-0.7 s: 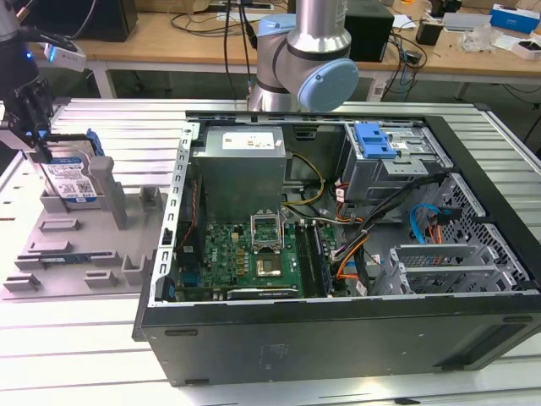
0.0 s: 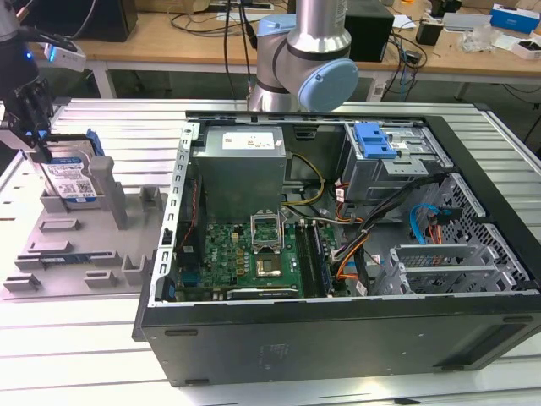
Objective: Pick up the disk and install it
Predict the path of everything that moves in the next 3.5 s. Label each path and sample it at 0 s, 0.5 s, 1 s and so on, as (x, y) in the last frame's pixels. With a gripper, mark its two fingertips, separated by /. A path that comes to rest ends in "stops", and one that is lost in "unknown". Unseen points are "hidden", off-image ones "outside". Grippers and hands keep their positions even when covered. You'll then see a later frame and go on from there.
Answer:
hard disk in blue caddy: (70, 171) (68, 165) (66, 158) (63, 151) (59, 141) (55, 129) (50, 116) (45, 102)
gripper: (48, 151)/(42, 161) (46, 146)/(39, 157) (42, 138)/(35, 149) (37, 127)/(30, 138) (32, 117)/(25, 128) (25, 103)/(17, 114) (17, 89)/(9, 99) (10, 74)/(1, 84)

